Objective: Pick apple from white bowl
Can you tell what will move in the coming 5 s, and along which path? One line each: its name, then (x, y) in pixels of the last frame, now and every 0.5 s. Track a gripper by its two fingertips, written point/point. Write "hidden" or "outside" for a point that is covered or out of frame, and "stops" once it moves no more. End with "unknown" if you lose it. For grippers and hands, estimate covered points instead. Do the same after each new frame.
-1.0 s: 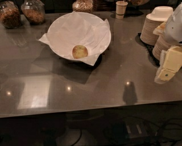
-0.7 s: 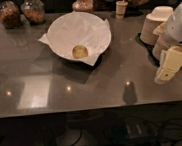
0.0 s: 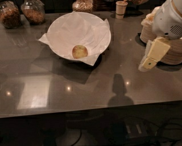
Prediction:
glass cereal jar: (138, 1) (138, 0) hidden hidden (138, 0) (138, 0) hidden hidden hidden hidden (66, 1)
robot gripper: (142, 69)/(143, 23) (129, 60)/(131, 17) (113, 53)/(113, 13) (98, 50)/(97, 12) (86, 50)/(82, 14) (86, 50)/(81, 15) (83, 49)/(77, 20) (82, 48)/(77, 26) (84, 51)/(79, 30) (84, 55)/(79, 34) (83, 56)/(78, 39)

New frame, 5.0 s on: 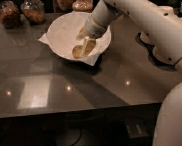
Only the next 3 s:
red-yellow apple: (80, 52) (80, 52) (80, 52) (79, 52) (78, 51) (79, 49) (80, 46)
glass cereal jar: (66, 1) (58, 7) (60, 8) stops
robot gripper: (83, 56)/(78, 39) (83, 58)/(79, 39) (83, 58)/(79, 42) (82, 58)/(78, 43) (80, 58)/(76, 44) (80, 57)/(77, 43) (81, 53)/(77, 39)

